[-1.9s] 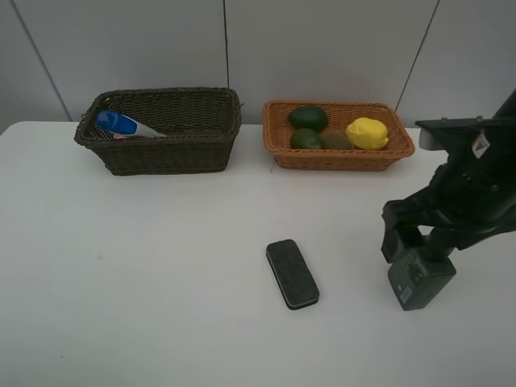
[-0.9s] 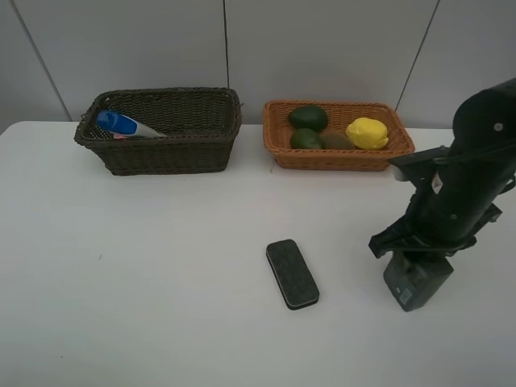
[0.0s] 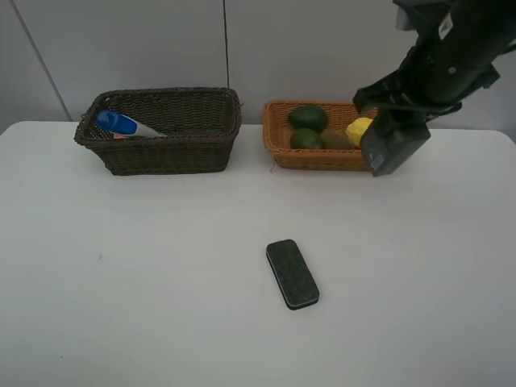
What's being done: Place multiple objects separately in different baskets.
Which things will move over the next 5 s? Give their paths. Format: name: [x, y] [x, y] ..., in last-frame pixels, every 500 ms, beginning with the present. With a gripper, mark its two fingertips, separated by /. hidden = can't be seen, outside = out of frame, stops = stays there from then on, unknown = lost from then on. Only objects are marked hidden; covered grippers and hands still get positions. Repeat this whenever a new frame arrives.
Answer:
dark pump bottle: [396, 136] [302, 52] [227, 76] [215, 95] [202, 114] [192, 129] stops
gripper: [378, 134]/[414, 127] [290, 50]/[321, 47] [221, 79]/[244, 81] [226, 87]/[262, 83] [232, 95]/[279, 86] [238, 114]/[295, 102] [249, 183]/[305, 171] [261, 251]/[315, 240] [261, 272]/[314, 260] [264, 273]/[311, 260] [279, 265]/[310, 255]

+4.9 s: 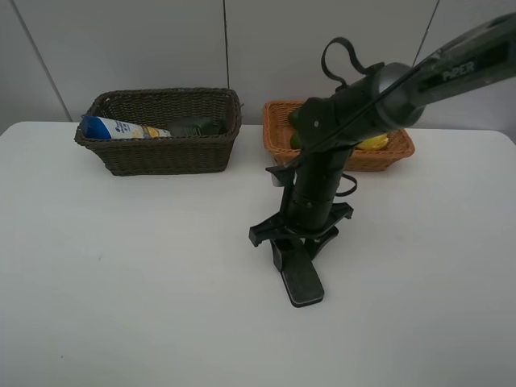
black board eraser: [298, 272] [296, 253] [261, 155] [222, 101] [207, 107] [192, 114] [187, 116] stops
gripper: [279, 269]/[310, 259] [277, 250]/[308, 240] [244, 149]/[275, 143] [227, 83]/[260, 79] [260, 65]/[300, 61] [292, 46]/[340, 43] [407, 57]/[454, 57] outside outside outside outside

